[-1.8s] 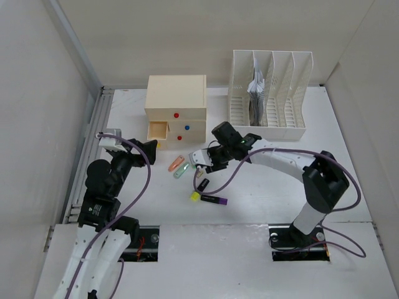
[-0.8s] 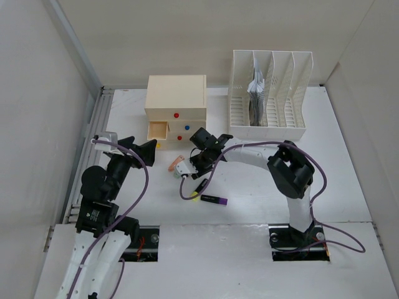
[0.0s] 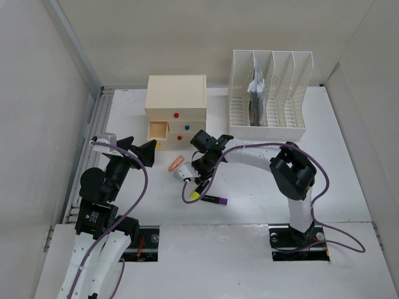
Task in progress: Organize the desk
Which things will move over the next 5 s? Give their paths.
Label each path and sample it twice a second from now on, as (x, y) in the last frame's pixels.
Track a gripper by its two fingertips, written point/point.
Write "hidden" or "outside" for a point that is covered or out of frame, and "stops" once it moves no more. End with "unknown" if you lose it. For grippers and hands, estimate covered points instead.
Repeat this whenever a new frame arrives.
small drawer with yellow knob: (158, 135) (158, 135) (158, 135) (158, 135) (158, 135) (158, 135) (158, 135) (158, 135) (158, 134) (159, 129) (160, 126)
robot's left gripper: (133, 136)/(155, 139) (133, 136)/(154, 139) (133, 136)/(154, 139) (133, 137)/(154, 140) (131, 136)/(152, 139) (129, 137)/(151, 139) (127, 138)/(149, 140) (128, 138)/(145, 139) stops
robot's right gripper: (200, 181)/(196, 174) (202, 182)/(197, 175) (202, 184)/(197, 177) (199, 180)/(197, 177) (165, 139)/(165, 134) (157, 133)/(157, 128) (155, 136)/(156, 124) (159, 140)/(159, 140) (162, 149)/(162, 149) (164, 131)/(164, 131) (164, 124)/(164, 124)

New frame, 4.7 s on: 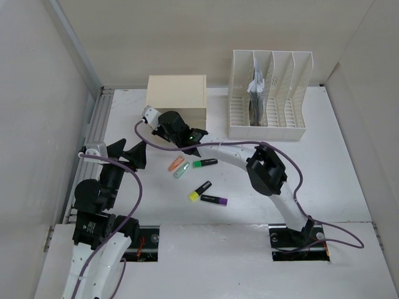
robot's left gripper: (126, 138)/(144, 140) (124, 139)/(144, 141) (142, 136)/(161, 133) (169, 141)/(179, 137) (177, 139)/(186, 134) (182, 128)/(188, 124) (185, 126)/(189, 124) (185, 127)/(189, 124) (186, 127)/(188, 126) (185, 135)/(187, 134) (185, 143)/(188, 141)
robot's right gripper: (163, 126)/(163, 126) (169, 137)/(169, 136) (204, 121)/(212, 108) (241, 107)/(245, 103) (241, 111)/(245, 106) stops

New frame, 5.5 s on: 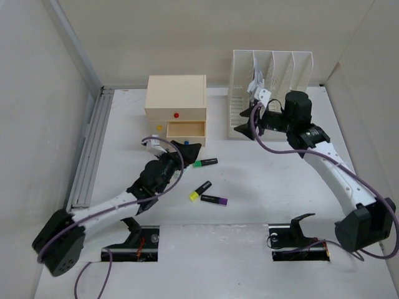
black highlighter with green cap: (205, 163) (205, 163) (205, 163) (205, 163) (205, 162) (198, 159) (188, 145) (189, 131) (185, 133) stops
robot's left gripper: (186, 149)/(199, 143) (158, 129)/(179, 131) (138, 143)/(162, 148) (132, 144)/(156, 148) (131, 144)/(155, 148) stops
robot's right gripper: (234, 127)/(239, 114) (218, 168)/(216, 155) (210, 158)/(209, 150) (209, 165)/(207, 157) (209, 167)/(206, 159) (205, 168)/(203, 164) (187, 148)/(186, 143) (186, 125)/(187, 120) (187, 131)/(188, 120) (195, 146)/(193, 134) (208, 204)/(201, 197)

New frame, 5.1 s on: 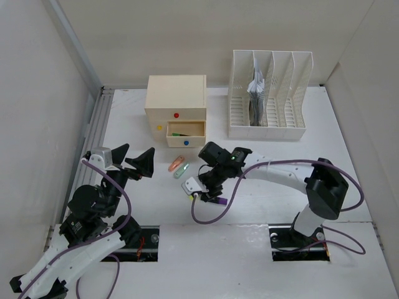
black highlighter with yellow cap: (200, 191) (200, 191) (199, 189) (198, 188) (191, 173) (186, 139) (186, 129) (188, 129) (191, 130) stops
robot's right gripper: (204, 200)/(198, 191) (199, 196)/(195, 188) (196, 194)/(193, 186) (196, 192)/(193, 187) (191, 179)/(189, 174) (187, 130)/(187, 124) (184, 123)/(184, 117) (185, 127)/(184, 116) (198, 152)/(195, 143) (216, 196)/(214, 190) (213, 193)/(212, 186)

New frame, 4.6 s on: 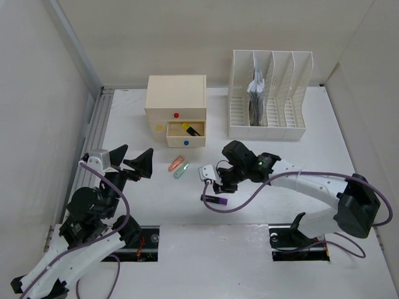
black highlighter with purple cap: (214, 200) (214, 200) (214, 200) (215, 200) (215, 197) (207, 175) (193, 119) (190, 125) (189, 128) (186, 131) hidden
robot's right gripper: (215, 193)/(213, 187) (212, 194)/(212, 187) (211, 199)/(210, 191) (209, 202)/(208, 193) (209, 201)/(209, 196) (195, 179)/(195, 173) (184, 109)/(185, 103) (179, 119)/(179, 113) (182, 128)/(182, 122) (182, 129)/(182, 123) (185, 148)/(185, 148)

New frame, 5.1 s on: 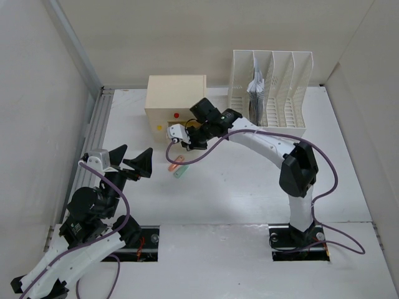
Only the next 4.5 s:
robot's left gripper: (126, 144)/(151, 147) (126, 144)/(151, 147) (126, 144)/(151, 147) (143, 142)/(167, 147) (175, 160)/(192, 161) (171, 162)/(188, 161) (172, 147)/(181, 144) (179, 144)/(185, 143) (178, 142)/(184, 140) (177, 139)/(183, 137)
robot's right gripper: (187, 149)/(187, 149) (193, 131)/(193, 131) (192, 131)/(192, 131) (209, 157)/(201, 136) (229, 153)/(227, 149) (233, 153)/(230, 143) (235, 149)/(233, 142) stops

